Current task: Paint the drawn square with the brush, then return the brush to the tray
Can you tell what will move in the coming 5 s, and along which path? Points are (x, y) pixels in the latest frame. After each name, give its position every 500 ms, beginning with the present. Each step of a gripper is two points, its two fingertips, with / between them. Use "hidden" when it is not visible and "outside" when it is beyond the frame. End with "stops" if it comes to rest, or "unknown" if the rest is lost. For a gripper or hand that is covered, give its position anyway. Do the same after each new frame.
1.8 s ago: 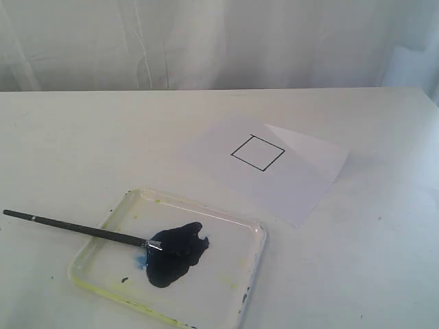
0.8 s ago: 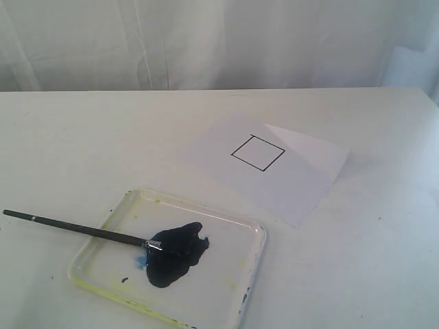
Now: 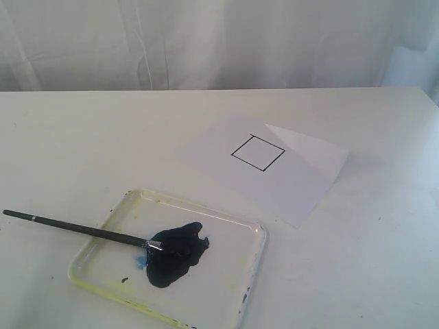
robot's left gripper: outside outside outside outside outside outside outside outside outside/(0, 164) (46, 157)/(47, 188) (62, 186)/(52, 222)
robot's right gripper: outside (375, 98)/(400, 95) (337, 109)/(369, 102) (306, 143)/(331, 130) (305, 169)/(322, 149) (302, 181)/(318, 161) stops

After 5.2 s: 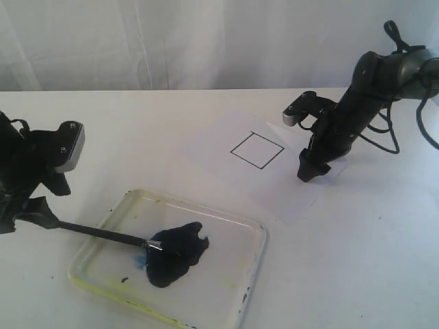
black paintbrush: (95, 232) (95, 232) (95, 232) (95, 226) (95, 219) (97, 203) (106, 143) (136, 139) (166, 129) (179, 124) (174, 122)
robot's left gripper: (63, 195)/(51, 230) (78, 204)/(65, 240) (76, 219)/(63, 252) (72, 228)/(67, 239) (73, 218)/(68, 229) (70, 198)/(66, 209) (84, 144)/(81, 155) (117, 137)/(114, 147) (162, 122)/(159, 131) (159, 119)/(156, 127) (152, 113)/(149, 122)

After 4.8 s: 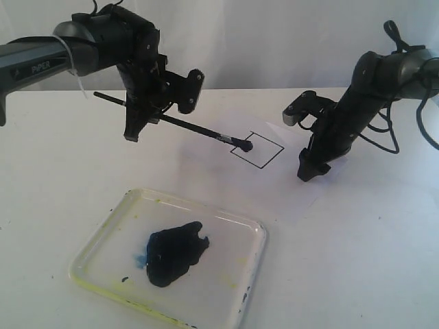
black paintbrush: (173, 121) (175, 123) (180, 125) (180, 125) (180, 125) (182, 125) (183, 126) (176, 122) (162, 115) (179, 117) (178, 114)
white paper with drawn square: (264, 160) (263, 158) (263, 156) (260, 157) (258, 158) (257, 158) (257, 158) (251, 157) (248, 157) (244, 158) (244, 158)
robot's left gripper: (156, 115)/(153, 124) (159, 116)/(156, 125) (164, 117)/(161, 126) (164, 117)/(161, 126) (164, 117)/(160, 125) (163, 119)/(159, 127) (167, 118)/(164, 127) (145, 113)/(142, 122) (148, 106)/(144, 114) (167, 106)/(162, 114) (164, 104)/(161, 112)
robot's right gripper: (301, 181)/(317, 161) (301, 178)/(317, 158) (300, 175)/(317, 155) (295, 180)/(308, 159) (289, 181)/(300, 160) (290, 181)/(300, 160) (289, 181)/(299, 159) (279, 179)/(291, 159) (275, 178)/(288, 158) (274, 179)/(284, 158) (274, 179)/(284, 157)

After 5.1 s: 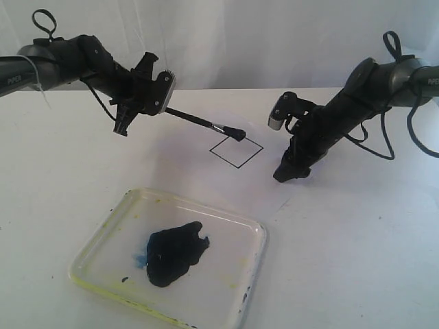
black paintbrush: (177, 113) (182, 117) (187, 120) (194, 121) (196, 121) (195, 121) (196, 121) (197, 121) (193, 120) (187, 116) (187, 116)
robot's left gripper: (161, 104)/(158, 112) (165, 113)/(162, 121) (174, 110)/(171, 119) (178, 109)/(175, 117) (179, 111)/(176, 119) (178, 107)/(175, 115) (181, 109)/(178, 118) (181, 111)/(178, 119) (181, 109)/(177, 117) (171, 105)/(168, 113) (169, 101)/(166, 109)

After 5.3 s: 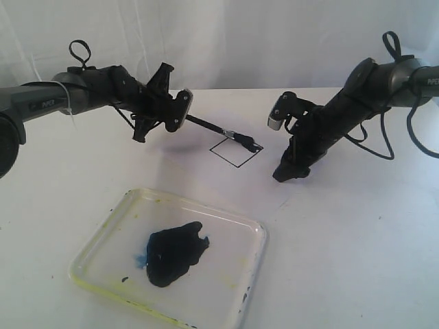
black paintbrush: (189, 118) (186, 118) (182, 118) (181, 117) (186, 113) (189, 108) (191, 104) (191, 100) (190, 97) (188, 101) (185, 107)
white paper with drawn square: (244, 158) (244, 158) (244, 158) (244, 158) (244, 158) (244, 158) (244, 158) (244, 158) (243, 159) (241, 166) (238, 171)
robot's left gripper: (173, 105)/(170, 114) (172, 106)/(169, 114) (164, 100)/(161, 108) (165, 108)/(162, 116) (171, 103)/(168, 111) (176, 91)/(172, 98) (175, 83)/(171, 90) (175, 82)/(170, 89) (172, 79)/(168, 87) (171, 83)/(167, 91) (169, 92)/(164, 99)
robot's right gripper: (273, 178)/(284, 156) (273, 178)/(284, 156) (273, 178)/(284, 156) (273, 178)/(284, 156) (273, 178)/(284, 156) (273, 177)/(284, 156) (274, 177)/(284, 156) (272, 177)/(281, 155) (272, 178)/(281, 155) (272, 187)/(275, 163) (273, 191)/(273, 165)

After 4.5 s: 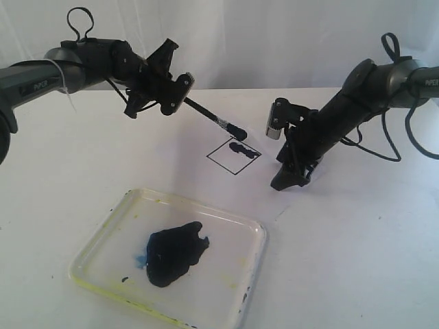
black paintbrush: (188, 101) (185, 106) (185, 112) (186, 117) (188, 122) (182, 120) (179, 119) (177, 117) (176, 112) (172, 109) (171, 121)
robot's left gripper: (171, 83)/(167, 91) (169, 91)/(164, 99) (171, 85)/(166, 92) (174, 98)/(169, 106) (172, 106)/(167, 113) (166, 103)/(161, 111) (165, 106)/(160, 113) (158, 102)/(154, 109) (159, 97)/(155, 105) (152, 101)/(148, 109) (156, 116)/(152, 124)

